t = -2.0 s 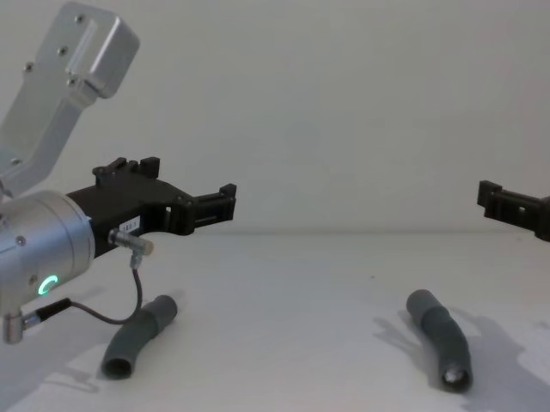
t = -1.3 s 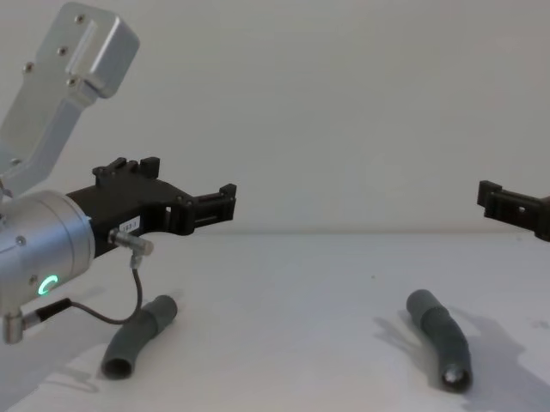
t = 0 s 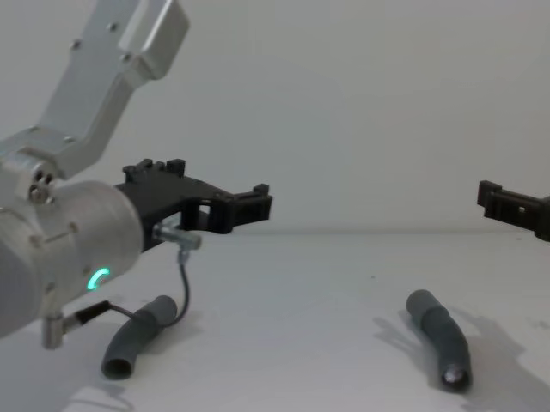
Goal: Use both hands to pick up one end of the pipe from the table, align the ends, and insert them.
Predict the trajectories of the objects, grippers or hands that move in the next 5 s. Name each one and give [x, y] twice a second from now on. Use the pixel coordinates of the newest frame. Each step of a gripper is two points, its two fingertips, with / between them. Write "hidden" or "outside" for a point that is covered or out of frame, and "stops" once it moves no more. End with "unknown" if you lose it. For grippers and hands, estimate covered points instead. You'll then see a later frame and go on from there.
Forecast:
gray hose with white connector: [143, 331] [143, 331] [143, 331] [143, 331] [143, 331] [143, 331] [143, 331] [143, 331] [143, 331] [148, 332] [154, 334]
robot's left gripper: [181, 166]/[259, 193] [198, 182]/[284, 206] [175, 190]/[265, 213] [158, 207]/[247, 227] [138, 239]/[226, 254] [120, 264]/[206, 276] [117, 281]/[199, 292] [110, 297]/[188, 306] [113, 303]/[187, 310] [120, 312]/[191, 319] [140, 320]/[181, 325]

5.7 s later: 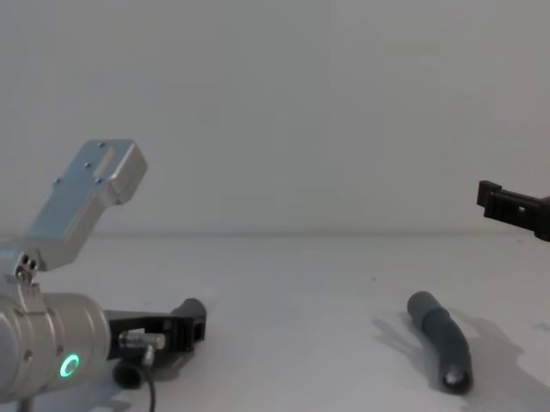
gray hose with white connector: [164, 336] [203, 294] [243, 252] [269, 217] [243, 211] [211, 208] [215, 219] [234, 239] [238, 247] [241, 252] [241, 253]
robot's left gripper: [165, 323]/[192, 327] [221, 266]/[246, 272] [270, 220]/[293, 227] [286, 204]/[304, 212] [269, 202]/[281, 210] [234, 201]/[239, 209] [242, 213]/[246, 220] [262, 236]/[265, 243] [266, 245]/[269, 253] stops
robot's right gripper: [482, 189]/outside [481, 189]/outside [481, 189]/outside [481, 189]/outside [481, 189]/outside [481, 189]/outside [481, 189]/outside [482, 189]/outside [477, 183]/outside [447, 172]/[527, 169] [416, 227]/[498, 224]

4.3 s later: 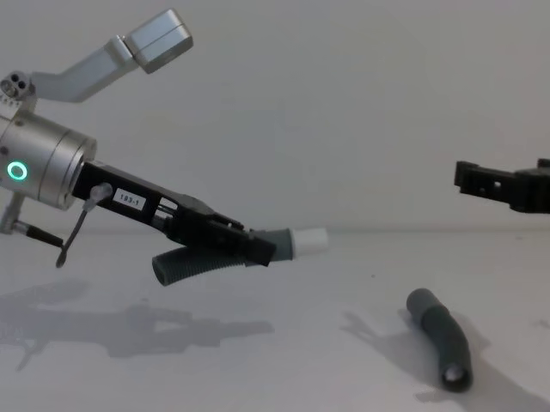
gray hose with gray socket: [444, 337] [444, 337] [444, 337] [444, 337] [444, 337] [444, 337] [444, 338] [444, 339] [437, 330] [417, 291] [399, 255]
robot's right gripper: [459, 169]/[538, 163] [428, 198]/[509, 196] [402, 267]/[484, 256] [393, 302]/[472, 280] [400, 313]/[478, 294] [408, 326]/[486, 311] [420, 332]/[476, 322] [434, 337]/[455, 334] [426, 335]/[443, 332] [404, 292]/[420, 287] [382, 257]/[395, 249]

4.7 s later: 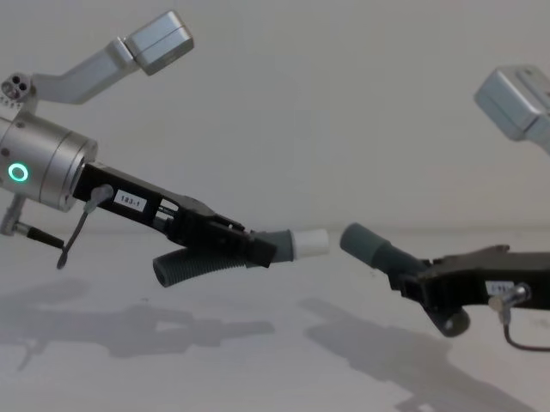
gray hose with white connector: [242, 253] [237, 249] [216, 239] [193, 231] [183, 229] stops
gray hose with gray socket: [408, 273] [392, 244] [387, 227] [395, 228] [409, 235] [410, 232] [409, 229] [408, 231] [404, 232] [399, 233] [394, 232]
robot's left gripper: [268, 249]/[271, 257] [268, 248]/[270, 255] [250, 236]/[247, 243] [230, 230]/[221, 236] [222, 229]/[211, 234] stops
robot's right gripper: [394, 276]/[409, 270] [376, 248]/[388, 238] [373, 233]/[380, 219] [388, 235]/[390, 217] [414, 248]/[411, 227] [414, 242]/[411, 221] [409, 237]/[406, 216] [415, 245]/[413, 223] [410, 245]/[408, 223] [403, 245]/[400, 223] [397, 244]/[395, 222]

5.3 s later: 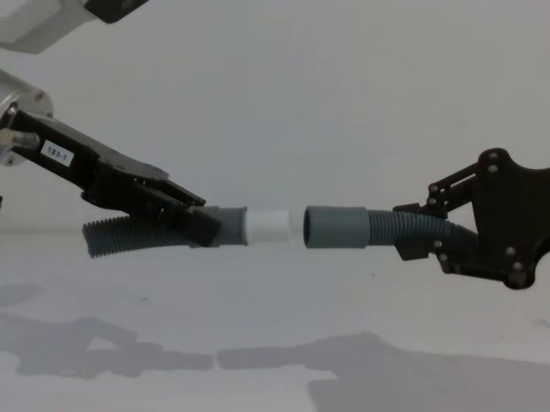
gray hose with white connector: [187, 229] [192, 231] [196, 228] [199, 227] [202, 226] [206, 226] [211, 227] [222, 229] [224, 232] [218, 236] [215, 240]
gray hose with gray socket: [393, 232] [394, 235] [396, 242] [398, 244] [401, 239] stops
robot's left gripper: [226, 230]/[215, 235] [231, 232]/[221, 237] [235, 229]/[224, 233] [238, 227]/[228, 230] [240, 226]/[230, 230] [244, 226]/[234, 230] [247, 228]/[238, 231] [258, 230]/[250, 233] [261, 231]/[253, 235] [256, 235]/[247, 239] [249, 238]/[240, 241]
robot's right gripper: [396, 243]/[394, 222] [397, 246]/[395, 224] [399, 255]/[397, 233] [400, 255]/[398, 233] [405, 250]/[403, 228] stops

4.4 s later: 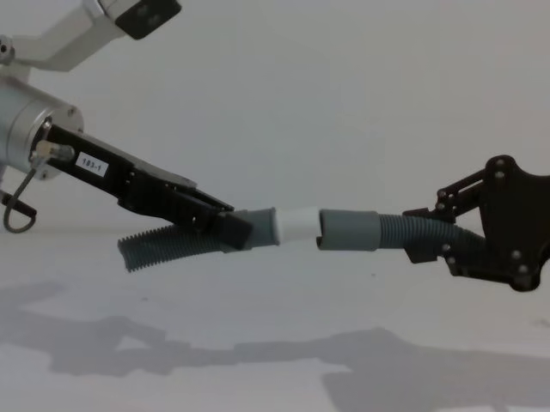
gray hose with white connector: [219, 235] [216, 239] [212, 243] [213, 246] [218, 247] [221, 247] [225, 246] [232, 247] [238, 248] [244, 251] [250, 255]
robot's left gripper: [257, 234]/[248, 238] [251, 237]/[242, 241] [247, 243]/[238, 246] [250, 245]/[242, 249] [255, 248]/[247, 251] [258, 246]/[251, 249] [261, 246]/[253, 249] [269, 248]/[262, 252] [272, 248]/[266, 251] [275, 251]/[269, 255] [279, 258]/[273, 262]

